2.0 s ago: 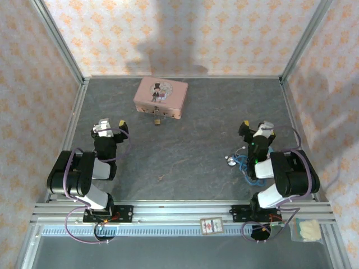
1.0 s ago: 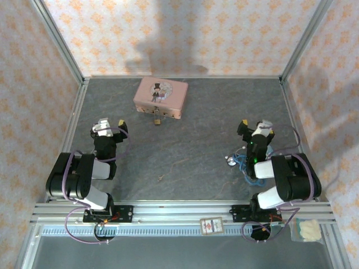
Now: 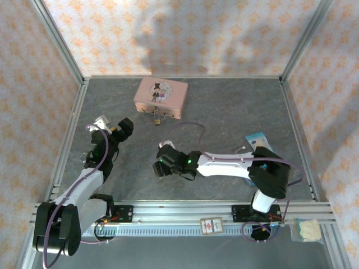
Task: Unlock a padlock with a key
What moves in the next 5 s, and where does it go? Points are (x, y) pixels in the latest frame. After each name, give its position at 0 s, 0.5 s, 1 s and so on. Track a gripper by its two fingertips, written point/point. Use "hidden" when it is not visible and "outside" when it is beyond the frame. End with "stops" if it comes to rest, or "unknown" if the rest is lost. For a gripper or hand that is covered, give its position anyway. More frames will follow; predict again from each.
small metal key: (161, 178) hidden hidden (151, 180) hidden hidden hidden hidden hidden hidden hidden
robot's left gripper: (116, 125)/(129, 118) (114, 130)/(127, 121) (114, 130)/(126, 121) (114, 130)/(126, 121) (113, 128)/(125, 118) (117, 127)/(129, 119) (119, 128)/(130, 120) (138, 141)/(147, 133) (159, 148)/(165, 138) (159, 138)/(164, 128) (146, 136)/(151, 126)
robot's right gripper: (157, 169)/(169, 161) (157, 184)/(165, 179) (154, 181)/(161, 176) (168, 179)/(176, 174) (163, 177)/(171, 172) (170, 179)/(175, 175) (172, 176)/(174, 173) (174, 170)/(174, 170) (177, 152)/(177, 151) (176, 158)/(183, 155) (176, 162)/(181, 161)

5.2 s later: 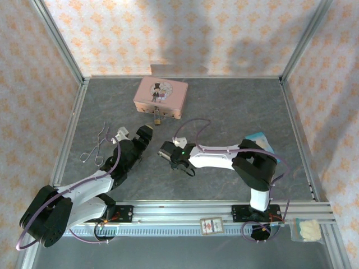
small metal key: hidden hidden hidden hidden hidden (167, 141) (167, 140) (167, 139) (166, 138) (168, 136) (172, 132)
robot's left gripper: (145, 137)/(151, 127) (145, 138)/(151, 127) (158, 141)/(163, 130) (171, 139)/(168, 125) (172, 137)/(165, 124) (167, 133)/(163, 125) (167, 133)/(164, 127) (170, 137)/(167, 129) (172, 137)/(167, 127) (169, 132)/(169, 132) (174, 124)/(174, 124)
robot's right gripper: (177, 162)/(180, 161) (180, 161)/(180, 161) (180, 139)/(180, 139) (166, 135)/(166, 135) (164, 138)/(164, 138) (166, 141)/(166, 141) (166, 138)/(166, 138) (166, 138)/(166, 137) (165, 137)/(165, 137) (165, 136)/(165, 136) (174, 131)/(179, 127)

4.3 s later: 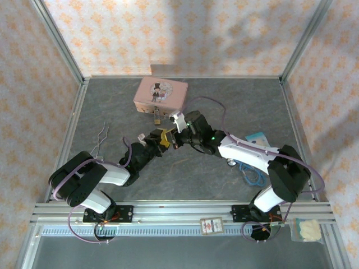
small metal key: (166, 137) (170, 134) (174, 130) (177, 129) (178, 130) (178, 131) (180, 130) (181, 127) hidden hidden (179, 119)
robot's left gripper: (171, 135)/(168, 130) (170, 132)/(170, 132) (177, 119)/(177, 119) (180, 121)/(180, 121) (181, 122)/(181, 122) (169, 118)/(171, 113) (172, 125)/(176, 119) (177, 124)/(179, 119) (178, 125)/(179, 122) (179, 122)/(179, 122) (178, 116)/(178, 116)
robot's right gripper: (164, 136)/(164, 136) (167, 138)/(171, 133) (179, 136)/(183, 134) (177, 134)/(179, 132) (177, 132)/(177, 132) (180, 135)/(180, 135) (179, 133)/(179, 133) (182, 129)/(182, 129) (179, 130)/(179, 130) (177, 130)/(177, 130) (189, 113)/(199, 108)

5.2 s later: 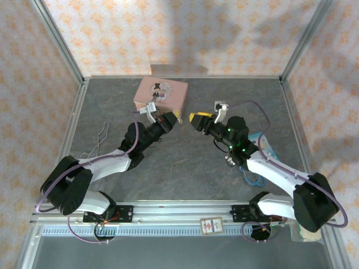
small metal key: (179, 119) (181, 121) (182, 124) (183, 126) (185, 128) (190, 129) (199, 130) (199, 130) (193, 134) (182, 137) (179, 136)
brass padlock: (157, 118) (157, 118) (157, 118) (157, 118) (157, 118) (157, 118) (157, 118) (156, 117) (158, 118) (168, 125) (173, 126)
pink tin box: (161, 98) (161, 98) (161, 98) (161, 98) (161, 98) (161, 98) (161, 98) (160, 98) (156, 100) (164, 108) (169, 109)
robot's left gripper: (180, 112)/(180, 112) (182, 115)/(182, 115) (182, 116)/(182, 116) (183, 117)/(183, 117) (173, 113)/(177, 114) (156, 115)/(166, 111) (157, 119)/(167, 117) (158, 117)/(161, 116) (162, 121)/(163, 120) (177, 129)/(177, 128) (178, 128)/(178, 127)
robot's right gripper: (189, 117)/(196, 114) (185, 124)/(187, 123) (183, 126)/(184, 126) (183, 127)/(183, 126) (183, 127)/(183, 127) (191, 134)/(191, 134) (200, 131)/(200, 131) (200, 132)/(200, 132) (194, 135)/(194, 135) (182, 140)/(182, 140) (179, 138)/(179, 138)

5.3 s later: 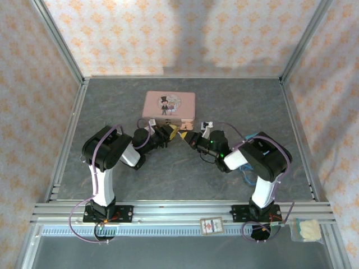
small metal key: (180, 134) (181, 134) (181, 135) (181, 135) (180, 134) (180, 134) (181, 134) (181, 133) (180, 131) (179, 135) (178, 141)
brass padlock: (173, 127) (174, 127) (174, 127) (174, 128) (173, 127) (174, 129) (174, 129) (174, 127) (173, 125) (173, 129) (172, 135)
robot's left gripper: (178, 129)/(178, 128) (179, 129)/(179, 128) (179, 130)/(179, 129) (179, 130)/(179, 129) (178, 128)/(178, 127) (179, 131)/(180, 131) (179, 131)/(179, 130) (181, 129)/(181, 128) (179, 126)/(179, 126) (179, 129)/(179, 129) (177, 137)/(177, 137)
robot's right gripper: (181, 136)/(181, 136) (182, 136)/(182, 136) (182, 137)/(182, 137) (182, 137)/(182, 137) (180, 135)/(180, 135) (180, 135)/(180, 135) (179, 135)/(179, 135) (180, 133)/(180, 133) (179, 131)/(179, 131) (181, 130)/(182, 135) (190, 130)/(196, 133)

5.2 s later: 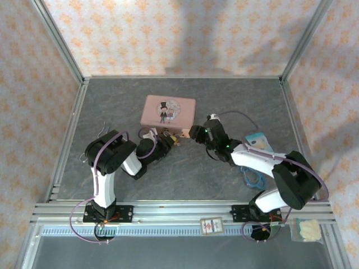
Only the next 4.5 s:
brass padlock: (171, 137) (169, 139) hidden hidden hidden hidden hidden (172, 132) (169, 129) (166, 127)
robot's left gripper: (177, 139)/(177, 139) (160, 143)/(163, 137) (134, 129)/(140, 121) (137, 133)/(143, 124) (138, 134)/(143, 126) (138, 134)/(143, 126) (142, 117)/(150, 110) (147, 115)/(154, 111) stops
robot's right gripper: (190, 131)/(197, 132) (170, 137)/(180, 133) (161, 145)/(169, 139) (166, 145)/(174, 140) (168, 146)/(174, 142) (171, 143)/(172, 142) (176, 138)/(177, 138) (174, 137)/(174, 136) (169, 131)/(170, 130) (167, 131)/(167, 130)

